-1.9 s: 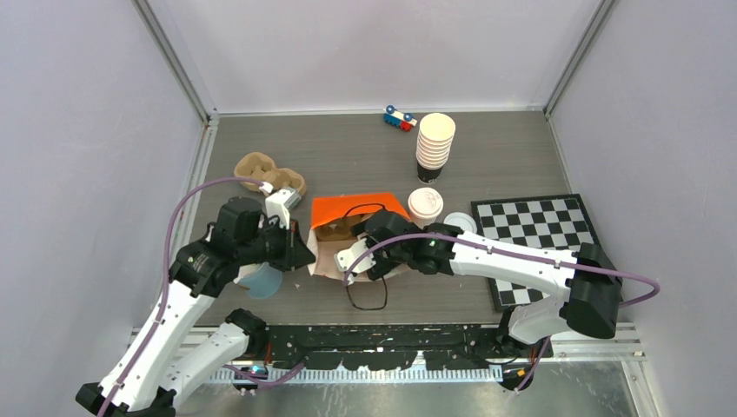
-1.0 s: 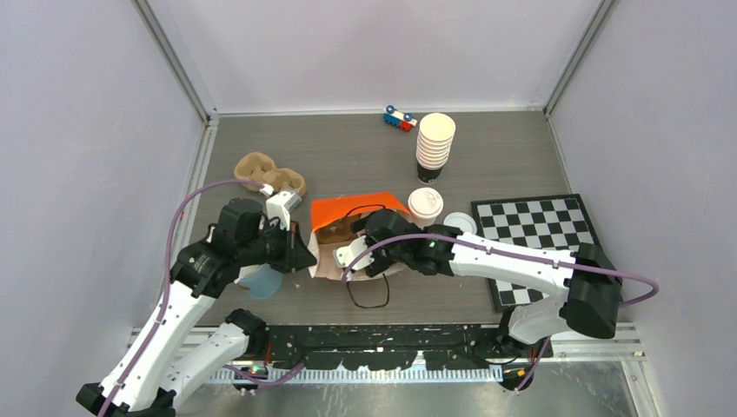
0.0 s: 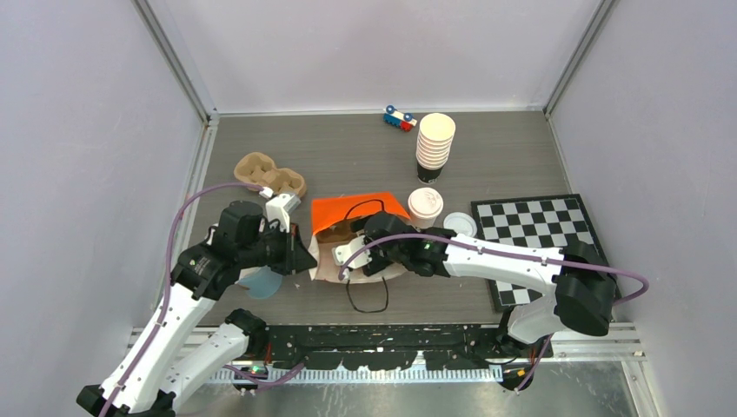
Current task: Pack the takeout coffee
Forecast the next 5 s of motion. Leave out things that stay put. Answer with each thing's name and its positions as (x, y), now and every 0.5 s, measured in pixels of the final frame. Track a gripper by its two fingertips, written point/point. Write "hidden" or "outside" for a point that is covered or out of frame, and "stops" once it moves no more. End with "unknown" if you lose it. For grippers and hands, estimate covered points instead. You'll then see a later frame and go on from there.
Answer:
robot's right gripper: (380, 243)/(372, 215) (380, 241)/(373, 214) (381, 242)/(374, 214) (386, 245)/(378, 215) (389, 252)/(380, 221) (392, 256)/(384, 224) (385, 255)/(379, 227) (379, 246)/(377, 234) (376, 242)/(375, 232) (378, 240)/(378, 231) (381, 235)/(381, 226)

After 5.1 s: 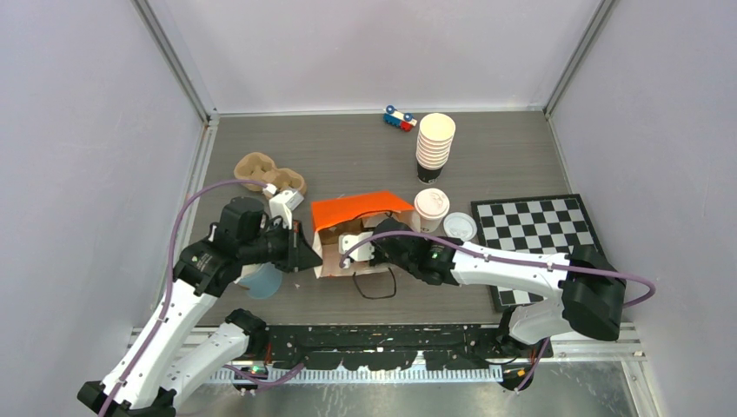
orange paper bag: (364, 233) (362, 232) (363, 230) (364, 227) (366, 225) (367, 217) (365, 210) (362, 207) stops
robot's left gripper: (321, 260)/(321, 260) (322, 260)/(322, 261) (323, 259)/(323, 260) (324, 257)/(324, 257) (325, 249)/(326, 249) (330, 240)/(331, 240) (327, 231)/(329, 230) (311, 226)/(329, 220) (288, 217)/(323, 211) (282, 215)/(318, 211) (282, 215)/(318, 211)
robot's right gripper: (381, 235)/(382, 225) (381, 234)/(382, 224) (385, 235)/(386, 224) (389, 241)/(389, 228) (384, 248)/(388, 218) (378, 225)/(394, 194) (404, 161)/(441, 148) (439, 166)/(476, 168) (426, 190)/(460, 192) (421, 197)/(453, 195) (423, 204)/(453, 197)

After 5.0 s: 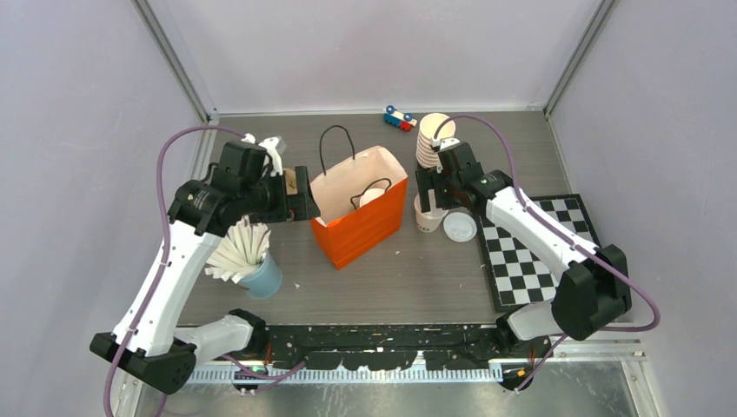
white lidded coffee cup: (431, 210) (431, 210) (431, 210) (431, 210) (431, 210) (431, 210) (431, 210) (432, 214) (436, 198) (447, 192) (453, 183)
robot's left gripper: (282, 215)/(318, 211) (284, 215)/(319, 212) (285, 215)/(320, 212) (285, 215)/(321, 212) (286, 215)/(321, 211) (286, 215)/(321, 211) (287, 214)/(321, 210) (296, 219)/(322, 211) (307, 216)/(323, 209) (313, 207)/(315, 206) (323, 212)/(323, 212)
robot's right gripper: (423, 204)/(453, 198) (419, 205)/(448, 195) (418, 208)/(446, 196) (418, 206)/(446, 192) (419, 208)/(447, 193) (420, 208)/(445, 194) (420, 207)/(445, 194) (423, 209)/(447, 197) (429, 192)/(455, 181) (441, 187)/(469, 176) (447, 180)/(477, 168)

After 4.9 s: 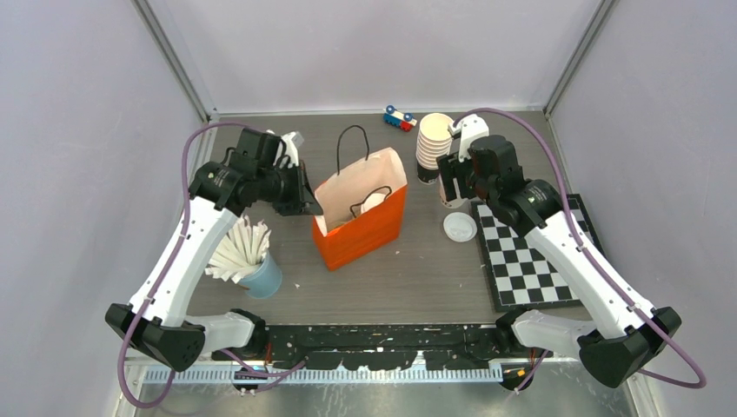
orange paper bag: (360, 210) (376, 231) (380, 235) (379, 231) (379, 230) (379, 230) (379, 230) (379, 230) (379, 230) (382, 230) (386, 227)
white lidded coffee cup: (453, 184) (458, 171) (456, 165) (458, 151) (416, 157) (384, 177) (375, 195) (373, 203) (371, 212) (372, 218) hidden
white lidded coffee cup: (375, 210) (393, 236) (397, 241) (400, 240) (401, 240) (401, 240) (401, 240) (401, 240) (401, 240) hidden hidden
robot's left gripper: (321, 211)/(321, 211) (334, 217)/(335, 217) (334, 221)/(335, 221) (320, 198)/(339, 197) (302, 201)/(335, 197) (311, 203)/(333, 197) (321, 206)/(333, 202) (325, 204)/(332, 201) (326, 207)/(333, 204) (333, 205)/(334, 204) (342, 196)/(342, 196)
robot's right gripper: (446, 180)/(476, 169) (451, 167)/(482, 155) (451, 157)/(482, 146) (456, 148)/(489, 133) (420, 158)/(447, 134) (383, 184)/(403, 152) (374, 205)/(388, 171) (370, 214)/(380, 180) (370, 225)/(377, 192) (373, 237)/(379, 205) (377, 225)/(385, 193)

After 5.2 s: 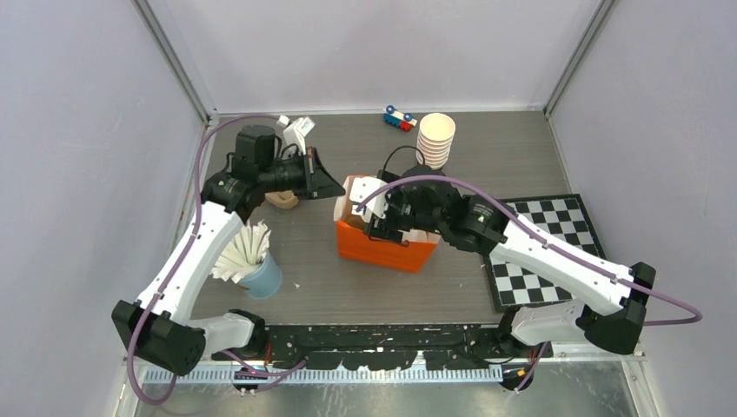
orange paper bag: (388, 225) (386, 227) (382, 234) (380, 243) (378, 252) (377, 260) (376, 262) stops
robot's left gripper: (343, 190)/(344, 190) (336, 198)/(343, 199) (318, 220)/(333, 219) (316, 230)/(332, 228) (314, 243)/(330, 243) (314, 251)/(327, 251) (315, 261)/(324, 262) (319, 261)/(322, 261) (322, 261)/(322, 261) (324, 262)/(324, 262) (326, 266)/(326, 266)
robot's right gripper: (375, 222)/(383, 190) (372, 224)/(380, 193) (369, 241)/(375, 209) (368, 259)/(372, 228) (366, 261)/(371, 230) (366, 273)/(369, 242) (365, 279)/(368, 249) stops

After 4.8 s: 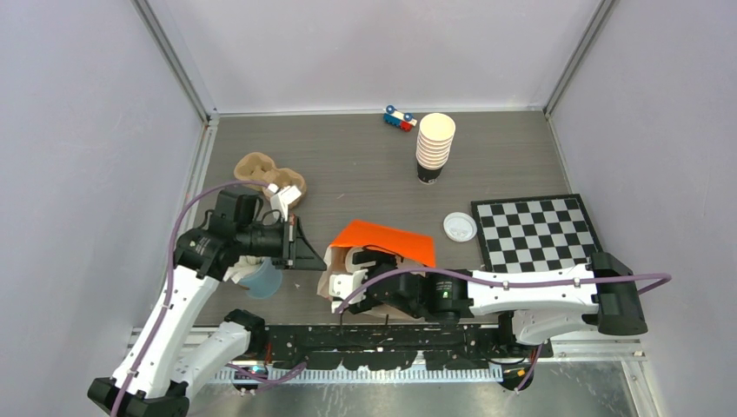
robot's left gripper: (326, 265)/(326, 265) (325, 267)/(325, 267) (323, 270)/(327, 270) (320, 268)/(332, 266) (333, 268)/(335, 268) (334, 275)/(335, 275) (333, 280)/(333, 280) (334, 280)/(334, 280) (337, 273)/(338, 273) stops
robot's right gripper: (362, 280)/(364, 250) (357, 278)/(361, 248) (360, 280)/(364, 251) (372, 279)/(375, 249) (379, 280)/(383, 250) (376, 280)/(379, 250) (360, 275)/(362, 246) (363, 275)/(362, 247) (368, 275)/(366, 248) stops

